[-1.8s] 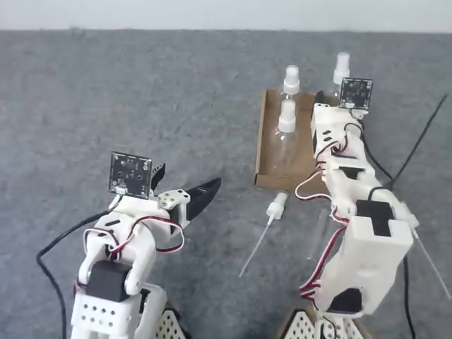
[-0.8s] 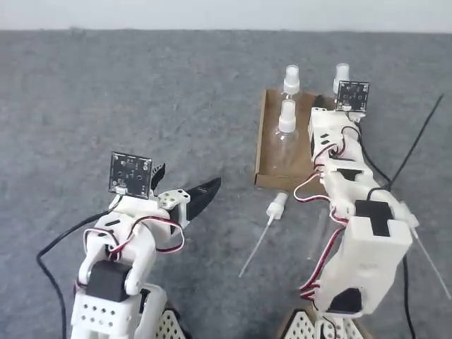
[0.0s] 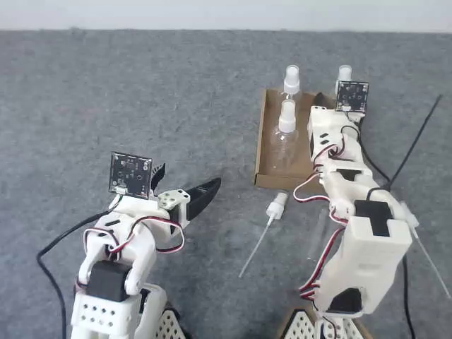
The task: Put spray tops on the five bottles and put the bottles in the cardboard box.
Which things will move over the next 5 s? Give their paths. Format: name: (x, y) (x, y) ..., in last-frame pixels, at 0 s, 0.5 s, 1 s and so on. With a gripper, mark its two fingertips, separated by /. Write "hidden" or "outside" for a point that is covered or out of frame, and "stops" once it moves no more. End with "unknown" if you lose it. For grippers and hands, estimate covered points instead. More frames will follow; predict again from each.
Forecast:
white spray top with tube: (422, 242) (422, 242) (422, 242) hidden hidden hidden hidden hidden (237, 189) stops
left gripper: (165, 163)/(221, 177) (165, 163)/(221, 177) (165, 163)/(221, 177) (165, 163)/(221, 177) (165, 163)/(221, 177) (164, 163)/(220, 177) (153, 160)/(210, 171) (138, 157)/(196, 162) (138, 157)/(196, 162) (146, 157)/(200, 164) (155, 157)/(206, 165)
right gripper: (320, 93)/(361, 100) (331, 72)/(373, 81) (360, 130)/(403, 134) (378, 164)/(411, 163) (395, 197)/(419, 192) (409, 198)/(426, 193) (343, 164)/(357, 160) (232, 159)/(248, 150) (222, 168)/(241, 158) (285, 180)/(310, 171) (367, 194)/(397, 186)

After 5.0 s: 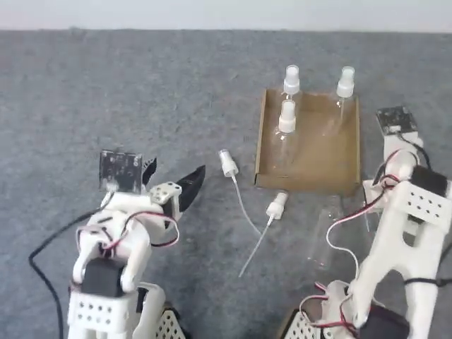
clear plastic bottle: (373, 218) (374, 218) (375, 218) (376, 218) hidden (339, 246) (338, 249) hidden hidden hidden hidden
clear plastic bottle: (326, 233) (326, 233) (326, 233) (326, 233) (323, 232) (307, 229) (301, 228) (302, 228) (310, 229) (315, 229) (316, 228)
left gripper: (155, 157)/(206, 165) (153, 157)/(206, 163) (151, 156)/(206, 161) (156, 155)/(211, 160) (184, 154)/(233, 159) (189, 150)/(236, 154) (186, 149)/(233, 153) (180, 148)/(227, 151) (181, 148)/(229, 152) (188, 147)/(235, 152) (201, 146)/(244, 150)
right gripper: (367, 194)/(397, 186) (367, 200)/(397, 192) (367, 206)/(397, 198) (369, 211)/(398, 203) (379, 212)/(403, 205) (385, 216)/(409, 209) (367, 212)/(396, 202) (330, 251)/(355, 235) (357, 244)/(382, 232) (378, 238)/(406, 230) (386, 234)/(423, 229)

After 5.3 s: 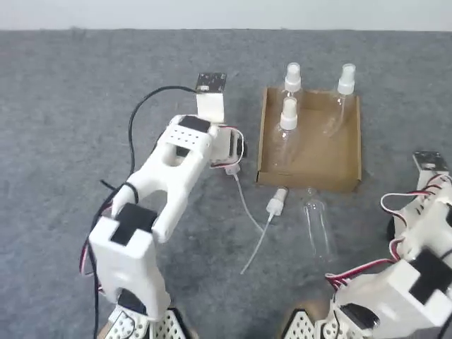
white spray top with tube: (239, 185) (218, 190) (194, 210) (178, 222) (180, 222) (178, 225) (176, 222) (174, 219) (169, 210) (152, 160) (147, 123)
clear plastic bottle: hidden hidden hidden hidden hidden hidden hidden hidden hidden (265, 182) (239, 190)
left gripper: (209, 149)/(246, 152) (213, 154)/(230, 157) (200, 174)/(213, 177) (184, 187)/(198, 191) (183, 187)/(196, 190) (183, 190)/(197, 193) (180, 185)/(194, 189) (178, 181)/(192, 185) (172, 166)/(186, 169) (137, 109)/(156, 109) (117, 69)/(138, 65)
right gripper: (390, 230)/(427, 227) (392, 227)/(430, 224) (388, 203)/(424, 199) (375, 202)/(409, 194) (374, 203)/(408, 194) (374, 204)/(408, 196) (377, 203)/(410, 194) (384, 204)/(414, 197) (380, 182)/(411, 176) (295, 179)/(322, 162) (214, 196)/(239, 170)

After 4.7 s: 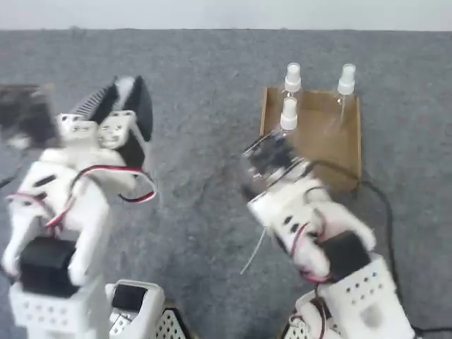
white spray top with tube: (143, 131) (150, 119) (155, 121) (188, 162) (203, 167) (206, 151) (199, 135) (197, 127) (272, 119) (343, 105) (346, 113)
clear plastic bottle: (265, 182) (221, 196) (216, 200) (213, 194) (214, 188) (214, 172) (205, 157) (199, 149) (268, 140) (337, 124) (341, 127)
left gripper: (117, 77)/(139, 76) (117, 63)/(138, 58) (125, 67)/(145, 62) (168, 118)/(188, 117) (180, 125)/(213, 129) (162, 132)/(200, 137) (165, 146)/(207, 156) (167, 157)/(212, 171) stops
right gripper: (242, 187)/(266, 163) (196, 202)/(220, 174) (189, 207)/(213, 178) (187, 196)/(217, 173) (189, 194)/(218, 164) (188, 170)/(222, 149) (181, 153)/(217, 133) (178, 142)/(216, 122) (249, 127)/(290, 115) (321, 109)/(360, 108) (328, 110)/(361, 114)

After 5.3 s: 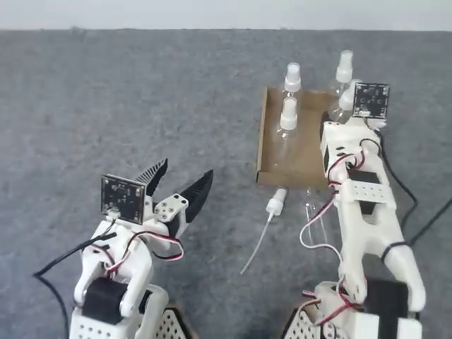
white spray top with tube: (343, 117) (341, 121) (341, 123) (342, 125) (344, 126) (347, 127) (347, 127) stops
clear plastic bottle: (338, 130) (337, 134) (335, 137) (336, 138) (338, 139) stops
clear plastic bottle: (318, 226) (318, 226) (318, 226) (318, 226) (318, 226) (318, 226) (318, 226) hidden hidden hidden (305, 233)
right gripper: (326, 112)/(357, 115) (324, 118)/(356, 121) (323, 122)/(355, 125) (324, 123)/(355, 126) (328, 125)/(357, 129) (331, 126)/(361, 131) (326, 141)/(360, 144) (315, 178)/(350, 176) (304, 215)/(341, 207) (300, 237)/(333, 227) (293, 246)/(321, 231)

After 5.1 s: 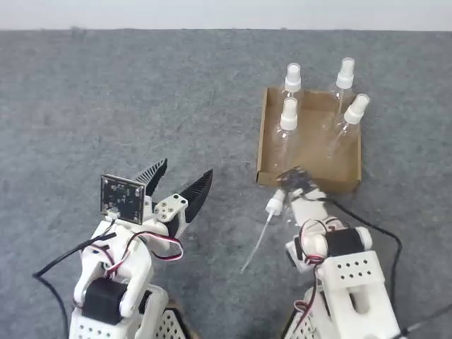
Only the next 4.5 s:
white spray top with tube: (266, 225) (263, 224) (263, 224) (263, 224) (262, 223) (259, 218) (235, 211) (180, 199) (178, 193) (178, 192)
clear plastic bottle: (305, 233) hidden hidden hidden (422, 213) (422, 213) (422, 213) (421, 213) (416, 209) (411, 211)
left gripper: (167, 158)/(213, 169) (167, 158)/(213, 169) (202, 177)/(242, 197) (230, 199)/(265, 226) (234, 207)/(263, 230) (239, 209)/(256, 225) (227, 207)/(235, 213) (172, 193)/(184, 196) (151, 196)/(172, 202) (145, 199)/(176, 209)
right gripper: (291, 247)/(318, 231) (288, 230)/(314, 211) (376, 216)/(404, 202) (414, 218)/(444, 208) (405, 221)/(435, 210) (405, 221)/(435, 210) (405, 221)/(435, 210) (404, 220)/(434, 210) (399, 216)/(429, 205) (395, 219)/(425, 205)

